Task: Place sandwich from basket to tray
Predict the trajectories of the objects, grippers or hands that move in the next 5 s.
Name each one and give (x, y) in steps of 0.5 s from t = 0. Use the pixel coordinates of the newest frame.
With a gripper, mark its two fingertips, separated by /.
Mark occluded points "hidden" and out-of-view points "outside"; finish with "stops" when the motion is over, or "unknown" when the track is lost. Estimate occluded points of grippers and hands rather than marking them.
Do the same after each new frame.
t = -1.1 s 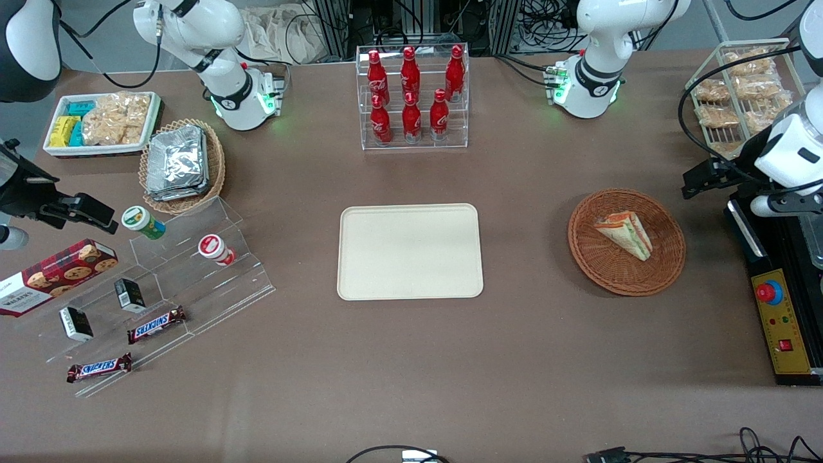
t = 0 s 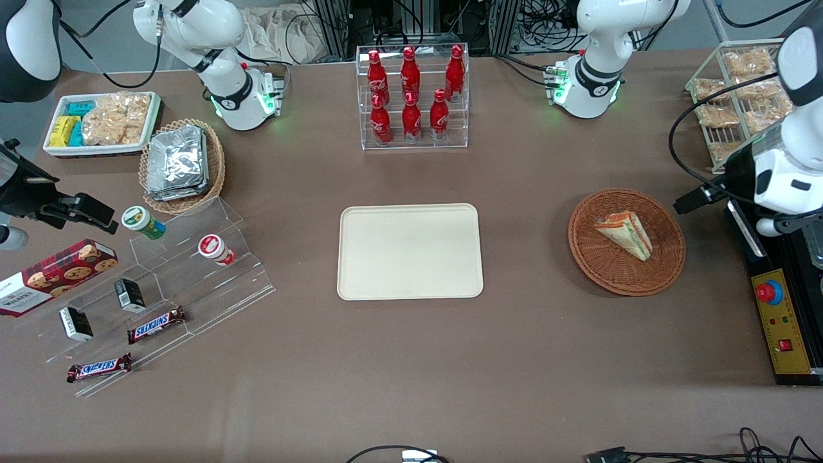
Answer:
triangular sandwich: (626, 234) (626, 234) (626, 234) (626, 234) (626, 234) (626, 234) (629, 234) (636, 233) (653, 230) (627, 239) (561, 241)
gripper: (678, 209)/(718, 189) (649, 221)/(680, 198) (636, 222)/(663, 199) (629, 225)/(652, 202) (622, 229)/(644, 207) (615, 234)/(636, 212) (615, 233)/(630, 217) (629, 225)/(634, 221) (652, 214)/(658, 211) (627, 220)/(634, 219) (559, 218)/(566, 218)

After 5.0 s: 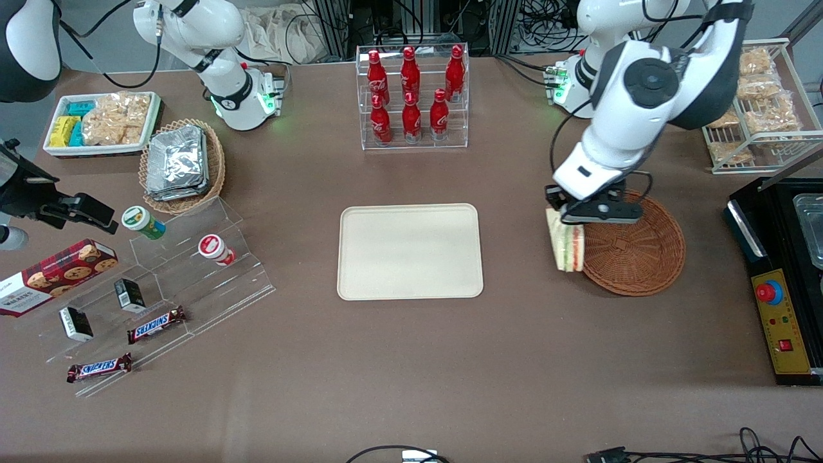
triangular sandwich: (566, 240) (509, 244) (466, 245) (451, 242) (446, 237) stops
gripper: (565, 218)/(573, 218) (503, 224)/(509, 224) (455, 226)/(461, 226) (449, 228)/(455, 228) (441, 222)/(446, 223) (436, 222)/(453, 223) (428, 230)/(462, 230) (462, 263)/(499, 252) (547, 289)/(585, 269) (601, 273)/(642, 258) (670, 237)/(715, 227)

